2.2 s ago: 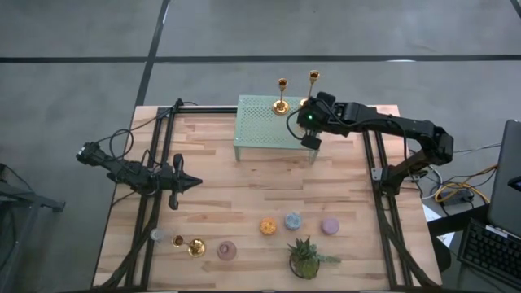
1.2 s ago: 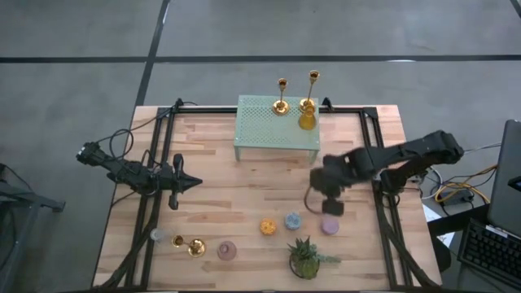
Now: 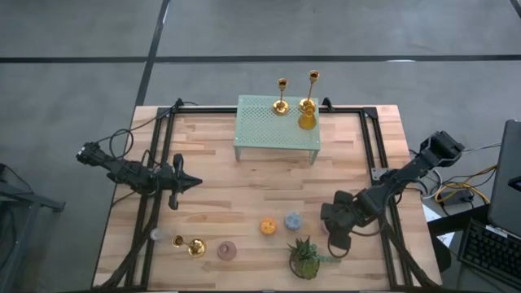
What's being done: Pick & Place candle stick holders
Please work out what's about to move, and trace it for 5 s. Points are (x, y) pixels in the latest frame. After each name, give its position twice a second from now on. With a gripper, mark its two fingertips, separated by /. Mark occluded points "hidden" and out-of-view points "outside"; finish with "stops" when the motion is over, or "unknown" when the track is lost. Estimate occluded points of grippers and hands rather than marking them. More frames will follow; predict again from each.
robot's right gripper: (330, 235)/(332, 216) (329, 235)/(330, 217) (330, 240)/(330, 223) (326, 240)/(327, 223) (326, 240)/(327, 223) (325, 239)/(327, 224) (325, 236)/(326, 220) (312, 218)/(312, 201) (301, 188)/(301, 171) (303, 152)/(309, 138) (302, 144)/(311, 133)

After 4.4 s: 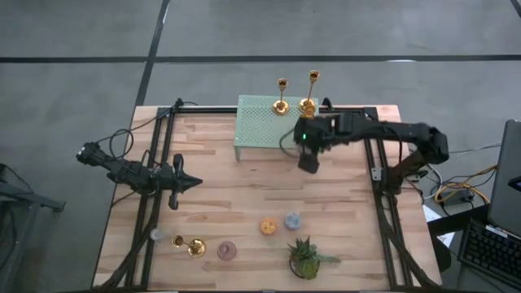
robot's right gripper: (301, 158)/(306, 143) (303, 144)/(312, 133) (301, 144)/(310, 131) (303, 143)/(314, 128) (310, 152)/(316, 140) (311, 170)/(311, 170) (322, 187)/(322, 187) (324, 194)/(324, 194) (329, 190)/(329, 190) stops

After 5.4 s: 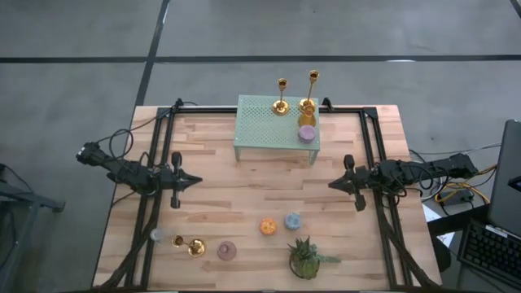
tall gold candlestick holder: (190, 246) (190, 246) (190, 246) (190, 246) (190, 246) (190, 246) (191, 245) (193, 243) (196, 240) (203, 226) (219, 195)
robot's left gripper: (202, 180)/(202, 180) (194, 210)/(194, 210) (180, 228)/(180, 228) (178, 233)/(178, 233) (185, 235)/(180, 239) (187, 238)/(179, 244) (189, 242)/(181, 248) (194, 245)/(187, 251) (194, 248)/(191, 250) (205, 234)/(205, 235) (218, 201)/(218, 202)

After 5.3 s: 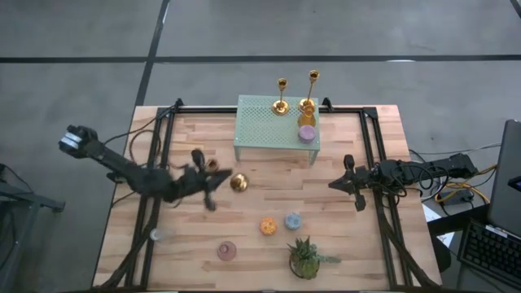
tall gold candlestick holder: (229, 176) (246, 117) (253, 99) (257, 90) stops
robot's left gripper: (231, 167)/(231, 168) (246, 106)/(247, 107) (252, 79)/(252, 80) (259, 78)/(260, 78) (258, 83)/(260, 85) (245, 92)/(252, 100) (234, 133)/(238, 145) (225, 196)/(227, 212) (220, 233)/(222, 249) (219, 245)/(221, 261) (225, 245)/(228, 260)

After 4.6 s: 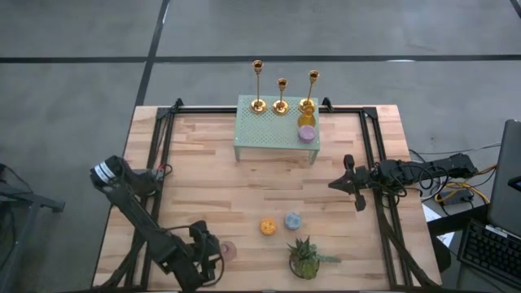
pink glass candle holder: (226, 251) (226, 251) (232, 237) (237, 224) (256, 179) (274, 129) (280, 120) (285, 115) (285, 118) stops
robot's left gripper: (219, 245)/(222, 261) (226, 245)/(228, 260) (229, 245)/(230, 253) (238, 221)/(242, 228) (257, 169)/(262, 175) (272, 118)/(276, 123) (284, 111)/(289, 115) (283, 106)/(288, 110) (284, 111)/(289, 115) stops

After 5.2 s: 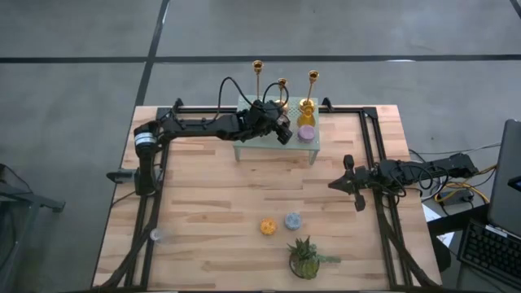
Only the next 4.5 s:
clear glass candle holder: (160, 235) (160, 235) hidden hidden hidden hidden hidden hidden (195, 212) (214, 187)
robot's left gripper: (279, 112)/(289, 120) (275, 111)/(284, 121) (241, 158)/(245, 173) (189, 209)/(195, 224) (163, 224)/(172, 236) (156, 230)/(166, 241) (155, 234)/(164, 245) (162, 233)/(168, 240) (179, 221)/(184, 228) (206, 192)/(210, 200)

